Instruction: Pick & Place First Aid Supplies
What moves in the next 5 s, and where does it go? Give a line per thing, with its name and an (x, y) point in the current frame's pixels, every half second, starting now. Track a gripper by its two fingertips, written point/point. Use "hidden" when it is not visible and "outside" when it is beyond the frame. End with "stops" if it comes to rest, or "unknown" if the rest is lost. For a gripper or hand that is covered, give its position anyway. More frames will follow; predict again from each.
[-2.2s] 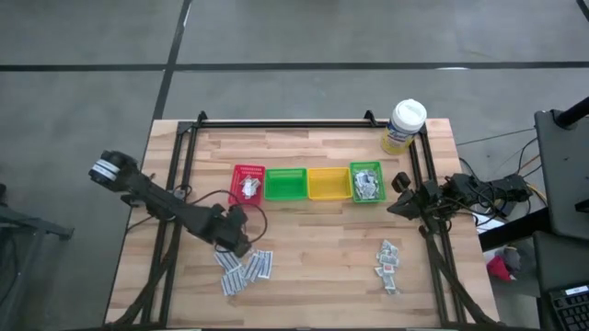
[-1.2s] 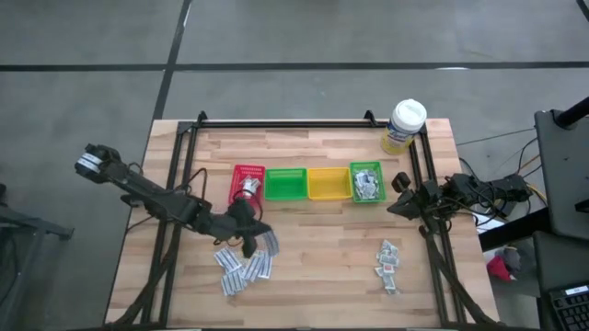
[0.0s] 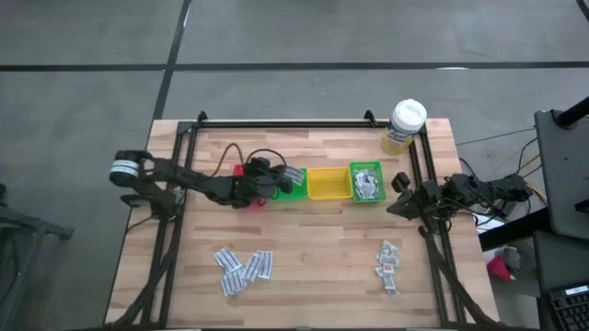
robot's left gripper: (283, 164)/(283, 164) (282, 170)/(282, 170) (280, 173)/(280, 173) (281, 174)/(281, 174) (278, 174)/(284, 175) (287, 190)/(292, 195) (274, 230)/(278, 235) (271, 244)/(273, 251) (273, 233)/(278, 237) (274, 238)/(280, 242) (269, 251)/(276, 256)

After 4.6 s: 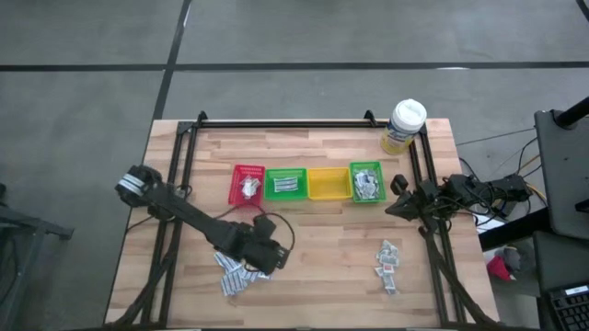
robot's left gripper: (274, 242)/(280, 246) (268, 255)/(275, 260) (263, 260)/(271, 264) (261, 264)/(268, 268) (255, 265)/(262, 269) (256, 265)/(263, 268) (257, 264)/(264, 267) (256, 263)/(263, 266) (252, 259)/(259, 262) (249, 257)/(256, 260) (248, 249)/(253, 256)

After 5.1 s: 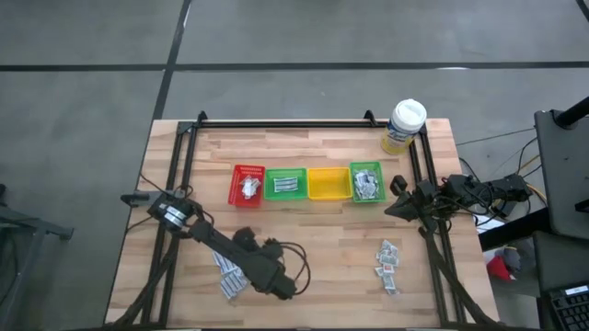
blue and white bandage packet: hidden hidden hidden (250, 263) (250, 263) (250, 263) (250, 262) (249, 260) (249, 256) (257, 239) (274, 215)
robot's left gripper: (249, 248)/(253, 255) (254, 245)/(256, 253) (252, 249)/(253, 257) (251, 248)/(251, 257) (256, 246)/(256, 254) (256, 248)/(255, 256) (257, 247)/(255, 254) (255, 247)/(254, 252) (249, 248)/(249, 248) (253, 229)/(253, 229) (269, 198)/(269, 198)

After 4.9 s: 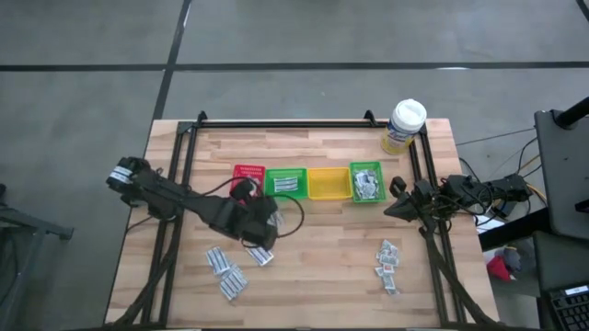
blue and white bandage packet: (272, 219) (279, 199) (286, 179) (290, 175) (290, 180) (289, 182) (289, 183) hidden (289, 184) stops
robot's left gripper: (268, 203)/(268, 203) (273, 182)/(273, 182) (277, 170)/(277, 170) (279, 169)/(279, 169) (283, 173)/(283, 173) (280, 175)/(280, 175) (281, 175)/(281, 175) (278, 175)/(284, 175) (288, 179)/(295, 182) (280, 232)/(283, 238) (274, 258)/(278, 265)

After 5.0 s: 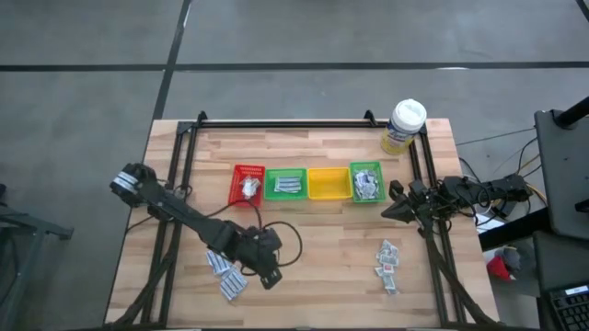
robot's left gripper: (274, 258)/(278, 265) (274, 262)/(278, 269) (273, 265)/(277, 271) (274, 265)/(279, 271) (269, 259)/(275, 265) (267, 260)/(273, 267) (268, 261)/(274, 268) (261, 259)/(266, 265) stops

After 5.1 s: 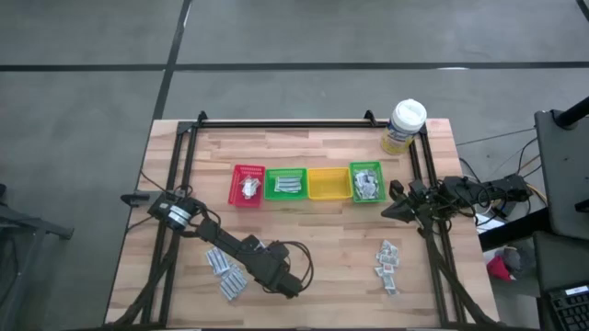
blue and white bandage packet: (260, 251) (266, 241) (274, 244) (293, 226) (312, 202) (301, 192) (291, 181) (293, 184) hidden hidden hidden
robot's left gripper: (262, 256)/(267, 262) (267, 253)/(268, 254) (273, 258)/(273, 259) (298, 251)/(298, 251) (302, 212)/(302, 212) (300, 173)/(300, 173) (280, 162)/(280, 162) (283, 175)/(283, 175) (288, 182)/(288, 182) (290, 186)/(290, 186) (303, 183)/(303, 183)

